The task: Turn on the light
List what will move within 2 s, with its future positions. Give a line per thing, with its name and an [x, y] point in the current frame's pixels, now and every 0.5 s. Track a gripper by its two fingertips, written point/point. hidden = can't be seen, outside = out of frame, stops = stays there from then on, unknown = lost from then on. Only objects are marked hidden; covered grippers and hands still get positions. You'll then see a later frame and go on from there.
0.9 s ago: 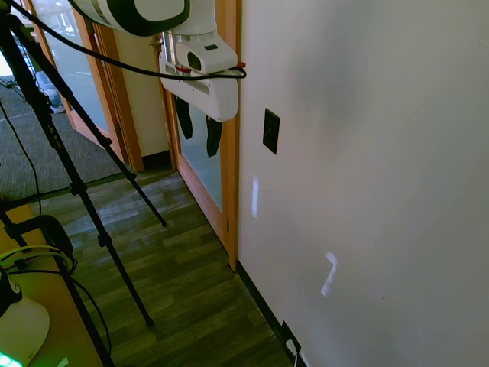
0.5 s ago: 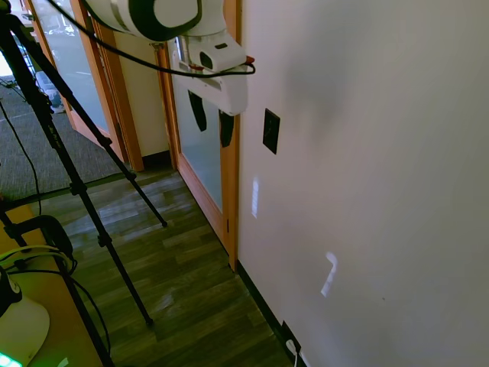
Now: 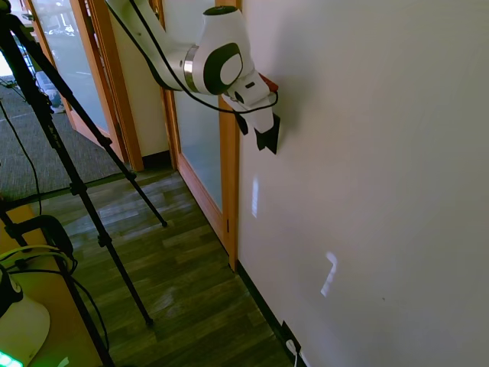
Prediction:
robot gripper: [245, 135]/[261, 150] [257, 130]/[271, 145] stops

